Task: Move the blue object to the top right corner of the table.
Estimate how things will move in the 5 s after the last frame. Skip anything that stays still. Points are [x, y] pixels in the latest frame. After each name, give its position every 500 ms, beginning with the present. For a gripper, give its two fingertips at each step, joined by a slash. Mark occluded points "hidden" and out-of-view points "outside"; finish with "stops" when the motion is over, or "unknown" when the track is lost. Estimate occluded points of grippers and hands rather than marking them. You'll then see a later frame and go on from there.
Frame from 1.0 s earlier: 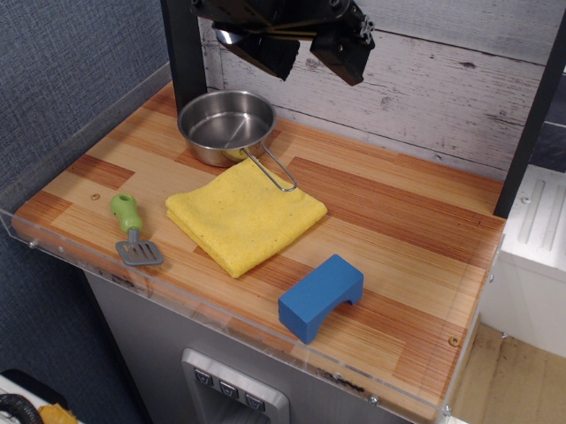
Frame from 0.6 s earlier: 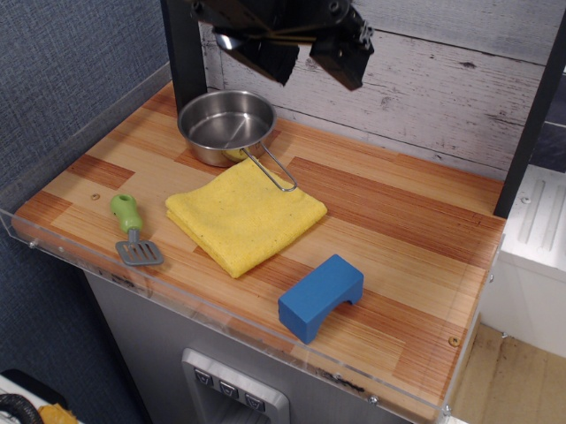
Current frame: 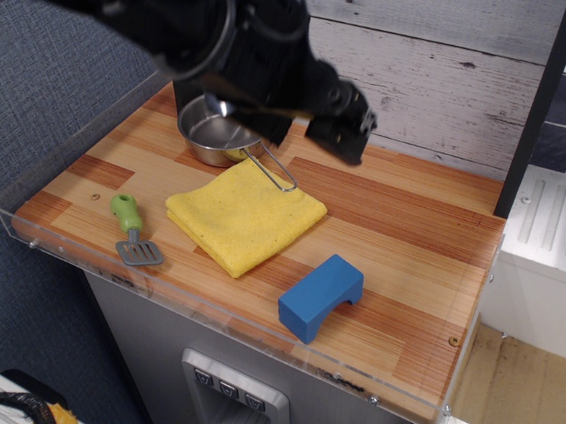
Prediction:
blue arch block: [320, 297] [320, 297] [320, 297] [320, 297] [320, 297] [317, 296] [312, 296] [315, 230] [339, 124] [367, 107] [394, 90]
black robot gripper: [277, 143]/[353, 163] [286, 190]/[355, 216] [294, 237]/[357, 269] [283, 262]/[344, 296] [272, 287]/[331, 322] [274, 305]/[324, 336] [279, 318]/[316, 339] [277, 259]/[315, 282] [298, 161]/[341, 182] [327, 137]/[373, 155] [356, 114]/[405, 129]

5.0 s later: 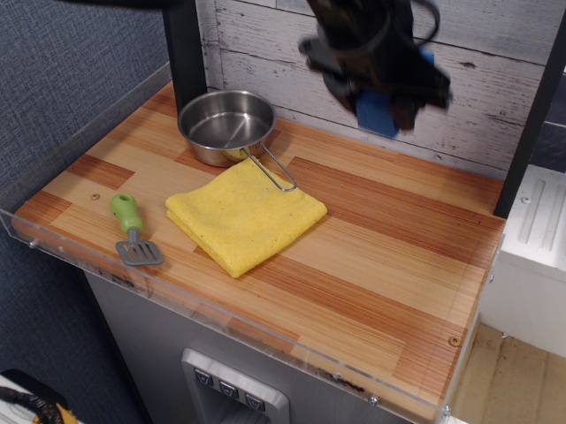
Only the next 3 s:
blue arch block: [394, 90] [403, 152] [414, 185] [414, 192] stops
black robot gripper: [356, 114]/[405, 129] [366, 171]/[411, 187] [378, 200]/[421, 217] [374, 201]/[425, 221] [371, 203]/[430, 228] [377, 151]/[442, 172] [364, 34]/[445, 43]

